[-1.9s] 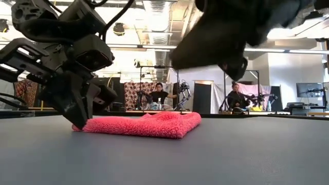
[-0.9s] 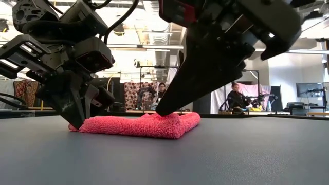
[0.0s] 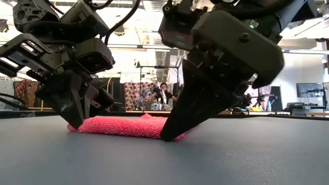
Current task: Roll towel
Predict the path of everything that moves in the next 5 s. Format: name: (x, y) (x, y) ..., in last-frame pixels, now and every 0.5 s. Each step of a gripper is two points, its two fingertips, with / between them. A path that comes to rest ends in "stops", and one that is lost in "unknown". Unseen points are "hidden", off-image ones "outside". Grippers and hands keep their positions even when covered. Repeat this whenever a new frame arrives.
pink towel: (141, 125) (129, 125) (133, 127) (139, 129) (141, 135) (141, 135) (141, 135) (143, 135) (147, 134) (149, 132) (149, 130)
left gripper: (77, 129)/(85, 125) (54, 115)/(67, 114) (54, 117)/(67, 115) (62, 118)/(73, 117) (67, 100)/(81, 104) (56, 71)/(81, 76) (39, 99)/(77, 99) (38, 125)/(69, 120) (59, 129)/(72, 124) (65, 128)/(77, 124) (66, 129)/(78, 125)
right gripper: (161, 136)/(166, 141) (144, 134)/(150, 139) (133, 132)/(155, 133) (137, 129)/(162, 131) (163, 145)/(194, 145) (163, 145)/(194, 145) (164, 145)/(195, 145) (164, 145)/(196, 145) (161, 144)/(191, 144) (157, 139)/(184, 139) (157, 132)/(186, 132)

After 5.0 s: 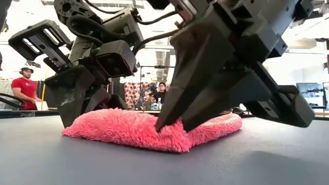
pink towel: (149, 130) (150, 129) (151, 128) (152, 127) (152, 127) (151, 127) (150, 124) (160, 118) (172, 141) (180, 149) (180, 144)
left gripper: (66, 129)/(78, 125) (65, 128)/(77, 125) (64, 128)/(77, 124) (64, 127)/(76, 124) (63, 127)/(75, 124) (61, 127)/(74, 124) (62, 126)/(74, 123) (67, 121)/(79, 118) (78, 77)/(95, 92) (137, 78)/(153, 85) (155, 110)/(166, 110)
right gripper: (157, 132)/(186, 132) (160, 96)/(181, 99) (163, 60)/(177, 65) (166, 38)/(178, 45) (160, 72)/(188, 82) (128, 103)/(149, 125) (118, 101)/(121, 111) (113, 79)/(131, 89) (128, 127)/(160, 140) (137, 150)/(176, 169) (138, 141)/(169, 157)

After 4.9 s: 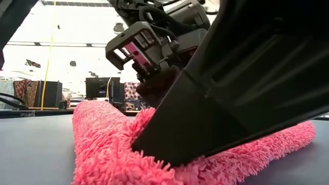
pink towel: (182, 150) (172, 121) (138, 122) (136, 121) (137, 121) (136, 122) (129, 123) (112, 122) (109, 123) (107, 123) (99, 123)
left gripper: (157, 110)/(167, 110) (149, 108)/(159, 108) (126, 104)/(136, 105) (87, 102)/(101, 106) (93, 111)/(116, 109) (87, 118)/(104, 112) (76, 123)/(90, 116) (57, 120)/(71, 114) (54, 120)/(68, 114) (51, 120)/(66, 114) (39, 121)/(56, 114)
right gripper: (132, 148)/(169, 165) (160, 114)/(170, 122) (135, 112)/(144, 117) (120, 112)/(128, 117) (119, 112)/(128, 116) (119, 112)/(128, 117) (116, 100)/(126, 108) (100, 50)/(116, 71) (75, 87)/(82, 101) (50, 125)/(47, 131) (67, 128)/(70, 134)

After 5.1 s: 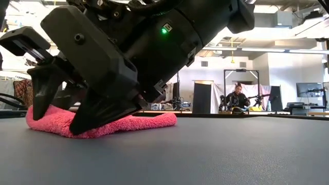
pink towel: (98, 123) (94, 124) (93, 124) (93, 124) (93, 126) (90, 121) (85, 119) (80, 121) (78, 123) (76, 122) (75, 121)
left gripper: (36, 121)/(54, 114) (37, 106)/(57, 105) (55, 88)/(71, 93) (39, 107)/(52, 107) (38, 117)/(53, 116) (31, 116)/(47, 114) (25, 115)/(41, 113) (19, 115)/(36, 113) (15, 113)/(32, 112) (35, 96)/(48, 95) (52, 81)/(68, 83)
right gripper: (70, 128)/(75, 135) (63, 131)/(68, 137) (58, 132)/(63, 138) (54, 132)/(60, 138) (60, 133)/(73, 134) (59, 106)/(78, 110) (73, 95)/(85, 101) (88, 102)/(94, 110) (98, 111)/(103, 121) (102, 114)/(107, 124) (102, 114)/(107, 124)

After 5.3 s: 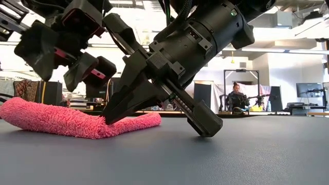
pink towel: (75, 121) (75, 121) (80, 122) (83, 123) (84, 122) (85, 121) (86, 120) (86, 120) (85, 121) (91, 123) (99, 124)
left gripper: (46, 82)/(71, 91) (38, 101)/(63, 111) (47, 111)/(65, 113) (53, 118)/(65, 115) (53, 121)/(65, 118) (53, 120)/(65, 117) (53, 119)/(66, 116) (53, 119)/(66, 116) (51, 120)/(63, 117) (49, 113)/(62, 112) (46, 105)/(61, 106)
right gripper: (102, 114)/(107, 124) (102, 115)/(108, 125) (103, 115)/(109, 126) (105, 116)/(112, 128) (104, 111)/(113, 123) (94, 95)/(103, 106) (84, 80)/(93, 88) (77, 94)/(84, 100) (81, 122)/(82, 131) (81, 129)/(88, 136) (80, 131)/(96, 133)

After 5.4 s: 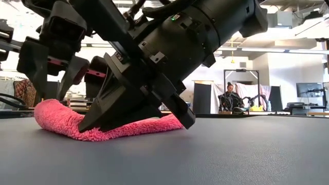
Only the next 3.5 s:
pink towel: (105, 125) (106, 126) (108, 127) (92, 125) (83, 126) (89, 129) (91, 130) (90, 131)
left gripper: (43, 99)/(60, 102) (43, 108)/(57, 108) (43, 117)/(54, 114) (29, 112)/(42, 110) (21, 113)/(37, 110) (28, 93)/(45, 96) (25, 95)/(48, 96) (14, 126)/(44, 118)
right gripper: (80, 132)/(102, 132) (79, 132)/(102, 132) (79, 132)/(102, 132) (75, 126)/(95, 129) (72, 125)/(89, 131) (73, 129)/(90, 138) (73, 131)/(91, 141) (73, 131)/(91, 141)

